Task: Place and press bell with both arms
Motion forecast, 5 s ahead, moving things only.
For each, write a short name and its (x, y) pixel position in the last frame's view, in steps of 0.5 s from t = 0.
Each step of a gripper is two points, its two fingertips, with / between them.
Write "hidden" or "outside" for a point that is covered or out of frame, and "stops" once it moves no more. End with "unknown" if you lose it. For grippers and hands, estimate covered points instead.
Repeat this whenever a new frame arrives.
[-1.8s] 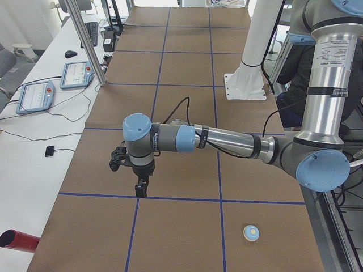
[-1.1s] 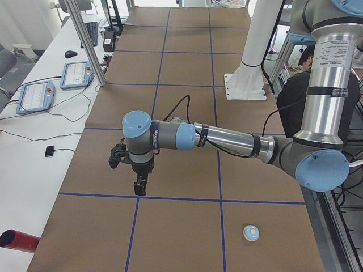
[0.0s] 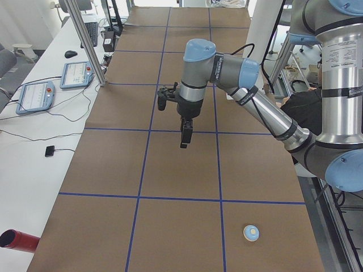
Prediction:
robot's left gripper: (183, 147)/(183, 131) (195, 137)/(188, 122) (204, 129)/(191, 121) (220, 140)/(203, 137) (243, 167)/(222, 167) (246, 196)/(225, 196) (252, 211)/(232, 211) (259, 213)/(240, 214) (261, 225)/(241, 226) (262, 230)/(241, 230) (262, 231)/(242, 231)

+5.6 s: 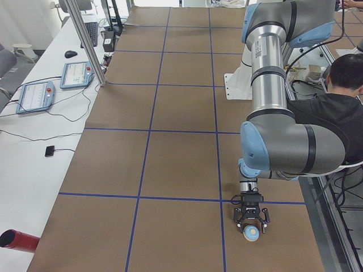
blue call bell: (251, 233) (252, 233) (253, 234) (255, 234) (255, 228) (253, 205) (250, 182) (235, 158) (206, 133) (176, 107) (158, 90)
robot's left gripper: (262, 234)/(242, 233) (262, 236)/(243, 235) (261, 237)/(246, 237) (261, 239)/(247, 238) (264, 234)/(249, 233) (267, 207)/(252, 206) (266, 183)/(251, 183) (237, 164)/(224, 163) (191, 140)/(181, 137) (164, 110)/(159, 105) (155, 92)/(155, 86)

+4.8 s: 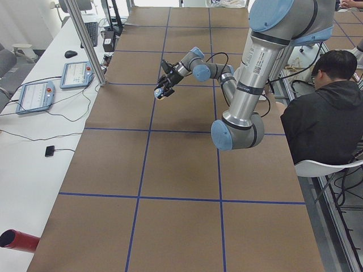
blue call bell: (159, 94) (157, 85) (155, 77) (157, 77) (160, 80) (161, 81) stops
robot's left gripper: (158, 99)/(155, 92) (154, 85)/(155, 78) (152, 79)/(154, 73) (152, 82)/(155, 77) (156, 83)/(159, 77) (157, 83)/(160, 77) (157, 83)/(160, 78) (158, 84)/(161, 77) (155, 80)/(159, 72) (139, 80)/(144, 73) (123, 100)/(131, 94)
robot's right gripper: (182, 1)/outside (182, 2)/outside (182, 2)/outside (182, 2)/outside (182, 2)/outside (182, 2)/outside (182, 2)/outside (182, 2)/outside (181, 2)/outside (176, 1)/outside (169, 4)/outside

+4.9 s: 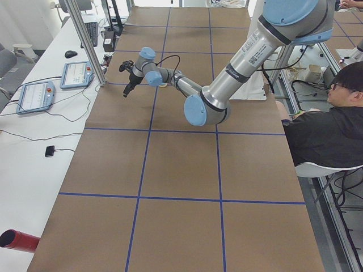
robot's left gripper: (125, 96)/(132, 89) (115, 118)/(124, 110) (107, 136)/(117, 126) (113, 153)/(123, 142) (118, 157)/(128, 146) stops
robot's right gripper: (172, 2)/outside (162, 20)/(162, 15) (161, 37)/(163, 31) (156, 55)/(159, 48) (156, 69)/(159, 64) (160, 74)/(160, 74) (161, 76)/(161, 76) (161, 77)/(161, 77) (161, 78)/(161, 78) (161, 78)/(161, 78) (157, 73)/(157, 73)

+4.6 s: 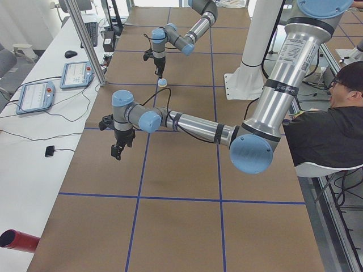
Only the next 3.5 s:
robot's left gripper: (119, 159)/(129, 147) (118, 159)/(129, 147) (118, 174)/(130, 160) (124, 187)/(135, 170) (139, 201)/(148, 183) (144, 205)/(152, 186) (156, 202)/(162, 182) (160, 200)/(166, 180)
robot's right gripper: (161, 77)/(161, 77) (156, 69)/(157, 68) (158, 41)/(160, 35) (167, 16)/(166, 11) (178, 3)/outside (185, 3)/outside stops

